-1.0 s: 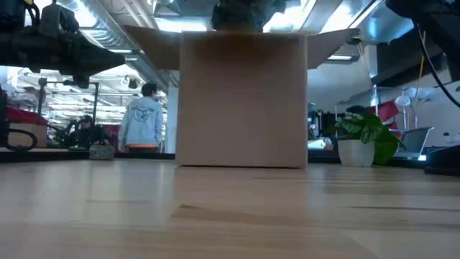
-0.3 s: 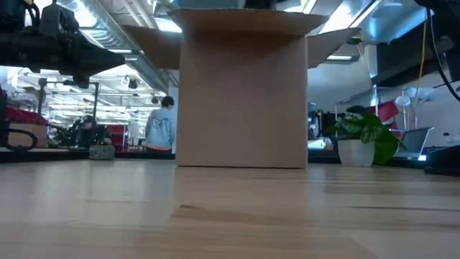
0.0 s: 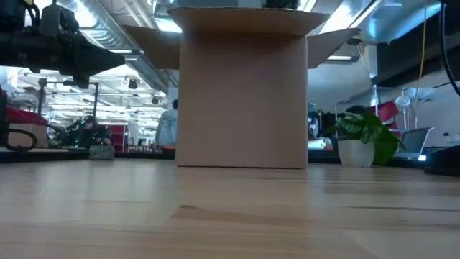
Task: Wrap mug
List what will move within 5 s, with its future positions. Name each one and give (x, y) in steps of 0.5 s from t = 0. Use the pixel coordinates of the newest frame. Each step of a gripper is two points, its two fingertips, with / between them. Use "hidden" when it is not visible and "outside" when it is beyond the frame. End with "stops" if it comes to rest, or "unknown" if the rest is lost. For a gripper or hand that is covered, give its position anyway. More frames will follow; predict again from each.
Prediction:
right gripper: (263, 14)/(267, 16) (295, 19)/(299, 22) (337, 34)/(339, 37) (349, 65)/(350, 69) (351, 62)/(351, 66) (352, 62)/(352, 66) (352, 72)/(352, 76) stops

